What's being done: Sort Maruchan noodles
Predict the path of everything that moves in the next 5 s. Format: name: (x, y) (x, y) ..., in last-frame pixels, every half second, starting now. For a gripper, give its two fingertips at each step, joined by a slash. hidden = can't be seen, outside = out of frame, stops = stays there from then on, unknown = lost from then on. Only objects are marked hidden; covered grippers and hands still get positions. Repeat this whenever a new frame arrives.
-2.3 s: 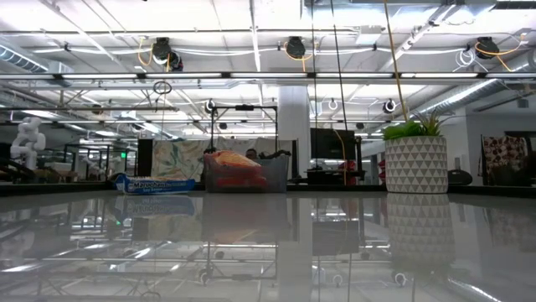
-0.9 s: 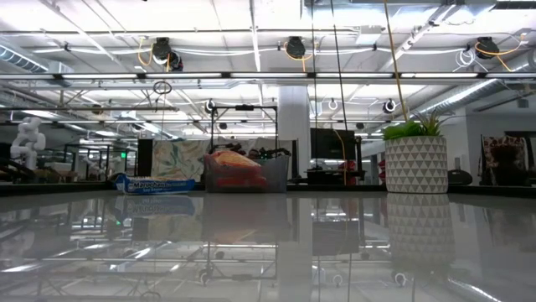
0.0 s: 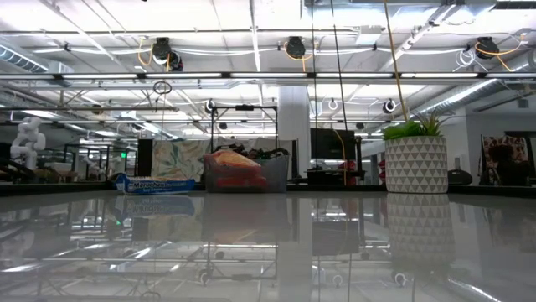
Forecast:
robot's left gripper: outside outside outside outside (151, 1)/outside (140, 76)/(142, 76) (139, 113)/(146, 125) (141, 115)/(149, 129) (143, 116)/(149, 126) (121, 138)/(125, 147) (128, 151)/(133, 160)

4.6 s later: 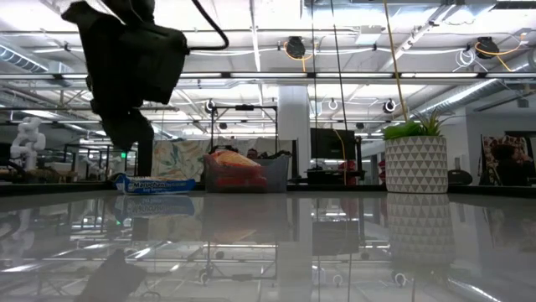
blue Maruchan ramen packet: (155, 184) (155, 184) (155, 184) (155, 184) (155, 184) (154, 185) (142, 184) (130, 185) (122, 186) stops
robot's left gripper: (123, 140)/(127, 150) (128, 153)/(133, 162) (138, 155)/(143, 163) (140, 157)/(146, 165) (139, 160)/(144, 169) (130, 179)/(133, 189) (123, 186)/(124, 196) (128, 186)/(128, 196) (131, 182)/(129, 189) (116, 173)/(111, 179) (144, 153)/(144, 161)

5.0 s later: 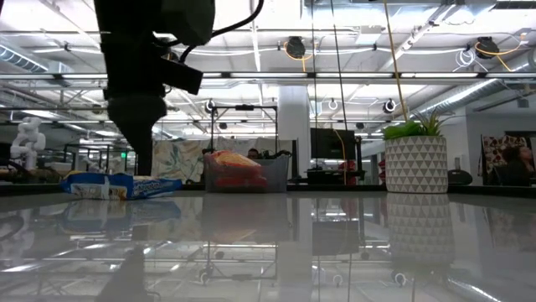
blue Maruchan ramen packet: (121, 186) (121, 186) (121, 186) (130, 186) (146, 187) (149, 187) (149, 187) (149, 187) (152, 187) (165, 188) (179, 189)
robot's left gripper: (144, 153)/(144, 161) (157, 148)/(165, 155) (136, 163)/(143, 172) (151, 172)/(157, 180) (184, 170)/(188, 175) (195, 146)/(196, 145) (182, 138)/(186, 142) (176, 150)/(176, 150) (167, 151)/(167, 151) (140, 173)/(140, 173) (160, 184)/(160, 184)

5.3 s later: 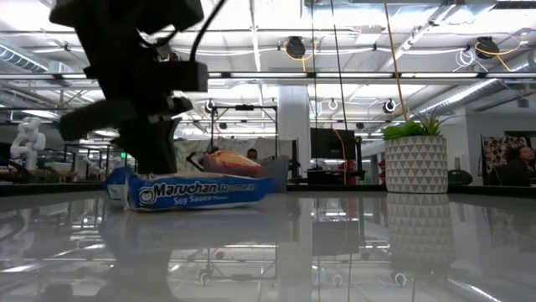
blue Maruchan ramen packet: (187, 190) (189, 190) (189, 190) (189, 190) (201, 190) (213, 189) (214, 189) (214, 189) (214, 189) (217, 189) (235, 189)
robot's left gripper: (174, 184)/(174, 184) (187, 168)/(187, 168) (186, 169)/(186, 169) (189, 166)/(189, 166) (201, 197)/(201, 198) (264, 179)/(264, 179) (233, 131)/(233, 132) (152, 120)/(150, 119) (106, 143)/(104, 143) (97, 177)/(95, 176) (131, 208)/(130, 208)
robot's right gripper: outside outside outside outside outside outside (357, 30)/(358, 51) (336, 20)/(336, 42) (314, 37)/(314, 53) (325, 48)/(322, 54) (295, 96)/(295, 97)

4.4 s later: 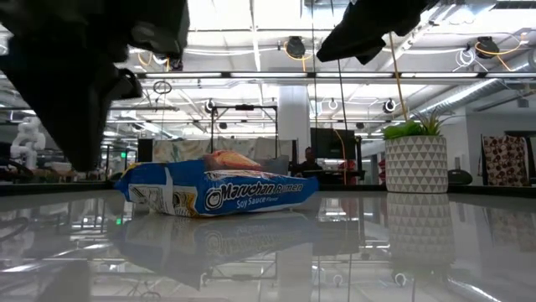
blue Maruchan ramen packet: (214, 189) (232, 189) (251, 190) (253, 190) (253, 190) (255, 189) (258, 189) (260, 189) (259, 191) (254, 191) (250, 191)
robot's left gripper: (87, 171)/(84, 171) (116, 210)/(115, 210) (215, 181)/(216, 182) (176, 170)/(176, 170) (170, 167)/(170, 167) (184, 197)/(184, 197) (211, 192)/(212, 193) (218, 186)/(218, 186) (208, 186)/(208, 186) stops
robot's right gripper: (324, 45)/(320, 54) (299, 86)/(299, 86) (299, 127)/(299, 127) (312, 141)/(312, 142) (317, 194)/(317, 194) (321, 198)/(321, 198) (324, 188)/(324, 188) (356, 195)/(356, 195) (376, 197)/(376, 201) (351, 199)/(342, 198) (336, 205)/(326, 203)

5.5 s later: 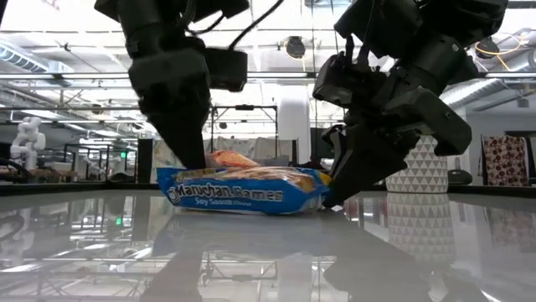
blue Maruchan ramen packet: (245, 190) (275, 133) (306, 77) (330, 32) hidden hidden hidden hidden hidden hidden hidden
robot's left gripper: (205, 183)/(205, 183) (192, 71)/(192, 70) (189, 56)/(189, 55) (210, 58)/(209, 48) outside outside outside outside outside outside outside
robot's right gripper: (328, 203)/(328, 203) (335, 103)/(335, 103) (343, 57)/(343, 57) outside outside outside outside outside outside outside outside

